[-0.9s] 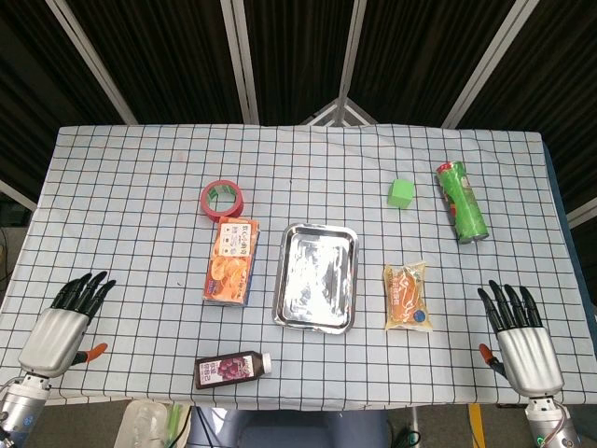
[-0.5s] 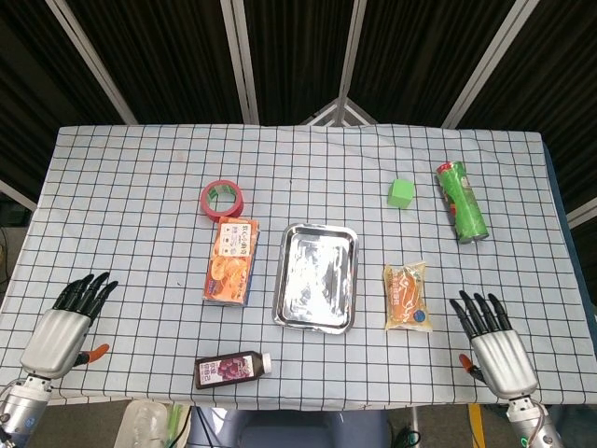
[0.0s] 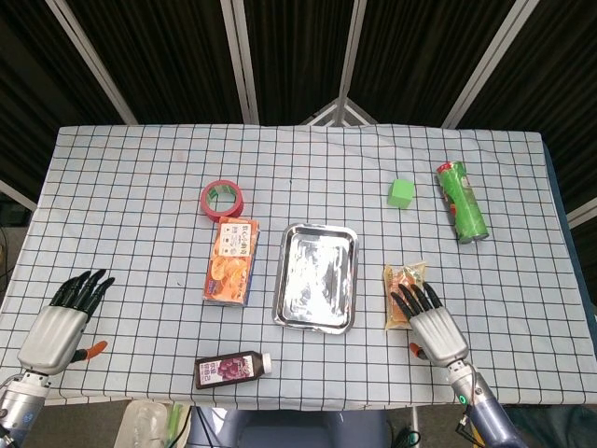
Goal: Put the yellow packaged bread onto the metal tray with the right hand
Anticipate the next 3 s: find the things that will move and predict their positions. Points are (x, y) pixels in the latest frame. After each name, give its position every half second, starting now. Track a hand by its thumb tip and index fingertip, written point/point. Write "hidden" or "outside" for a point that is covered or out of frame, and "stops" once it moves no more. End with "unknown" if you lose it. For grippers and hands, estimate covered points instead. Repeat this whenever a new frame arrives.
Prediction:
yellow packaged bread: (407, 297) (407, 297) (403, 298) (391, 299) (346, 288) (324, 278) (320, 273)
right hand: (410, 344)/(392, 293) (409, 331)/(392, 278) (404, 327)/(389, 282) (391, 324)/(375, 283) (345, 309)/(330, 272) (320, 302)/(303, 253) (344, 310)/(327, 257)

